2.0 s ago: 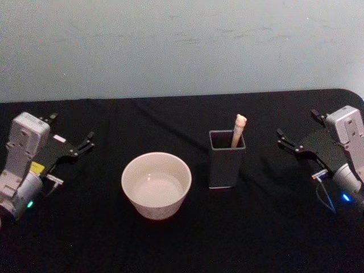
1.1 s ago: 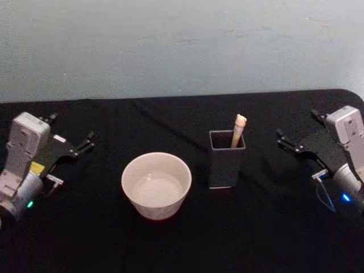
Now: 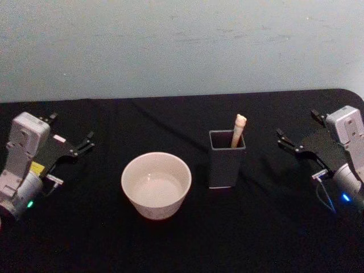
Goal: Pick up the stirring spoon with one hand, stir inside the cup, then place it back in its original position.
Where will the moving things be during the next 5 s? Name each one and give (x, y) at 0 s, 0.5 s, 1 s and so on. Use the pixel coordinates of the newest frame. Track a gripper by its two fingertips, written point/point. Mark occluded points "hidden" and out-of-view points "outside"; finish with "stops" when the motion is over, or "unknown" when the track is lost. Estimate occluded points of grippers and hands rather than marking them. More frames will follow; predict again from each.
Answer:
metal spoon with beige handle: (233, 147) (233, 147) (233, 147) (233, 147) (233, 147) (233, 147) (233, 147) (233, 147) (233, 147) (230, 137) (233, 108)
robot's right gripper: (281, 132)/(314, 114) (281, 132)/(314, 114) (281, 132)/(313, 114) (263, 143)/(294, 123) (244, 138)/(272, 120) (224, 130)/(251, 113) (221, 131)/(248, 113) (226, 127)/(243, 116) (233, 124)/(239, 120) (230, 112)/(236, 108) (238, 79)/(244, 75)

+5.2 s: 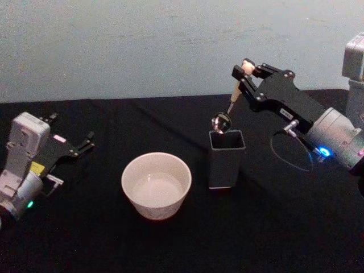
metal spoon with beige handle: (234, 97) (203, 117) (171, 137) (164, 147) (163, 155) (165, 163) (171, 171) (156, 176) (159, 162) (169, 158) (176, 171)
robot's right gripper: (238, 69)/(245, 64) (199, 81)/(205, 75) (166, 111)/(171, 104) (155, 133)/(160, 125) (153, 141)/(158, 134) (160, 141)/(165, 134) (168, 155)/(172, 147) (147, 157)/(151, 150) (153, 139)/(159, 132) (164, 137)/(169, 131) (171, 151)/(176, 144)

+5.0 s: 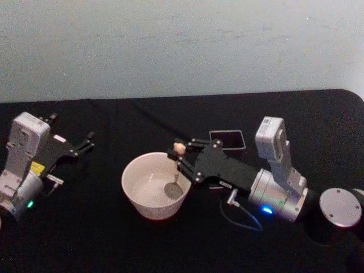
metal spoon with beige handle: (176, 171) (156, 177) (159, 160) (167, 166) (174, 171) (160, 174) (159, 162) (168, 159) (175, 173) (155, 176) (160, 168)
robot's right gripper: (171, 151)/(176, 144) (151, 155)/(156, 148) (154, 138)/(160, 131) (167, 135)/(173, 129) (170, 150)/(175, 143) (148, 156)/(153, 149) (155, 139)/(160, 133) (164, 135)/(169, 129) (170, 151)/(176, 145) (151, 155)/(156, 148) (158, 133)/(164, 128)

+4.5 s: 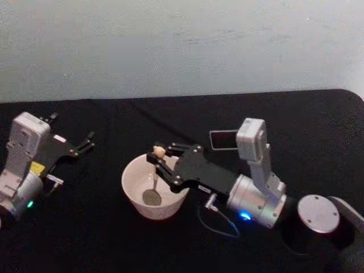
metal spoon with beige handle: (155, 176) (160, 168) (166, 160) (167, 154) (177, 132) (204, 104) (228, 101) (234, 116) (230, 130) (228, 142) (229, 146)
robot's right gripper: (151, 155)/(156, 148) (158, 133)/(164, 128) (163, 134)/(169, 129) (162, 134)/(167, 128) (173, 110)/(178, 103) (205, 73)/(212, 67) (231, 73)/(239, 67) (234, 88)/(241, 83) (230, 108)/(237, 103) (230, 118)/(237, 114) (230, 124)/(237, 120)

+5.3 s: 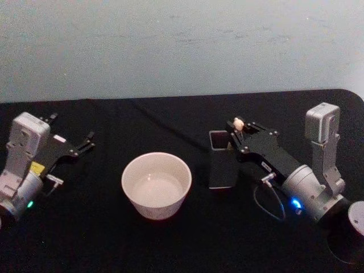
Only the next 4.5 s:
robot's right gripper: (231, 125)/(238, 121) (226, 126)/(240, 119) (219, 129)/(247, 115) (257, 81)/(293, 68) (262, 131)/(294, 118) (256, 146)/(287, 132) stops

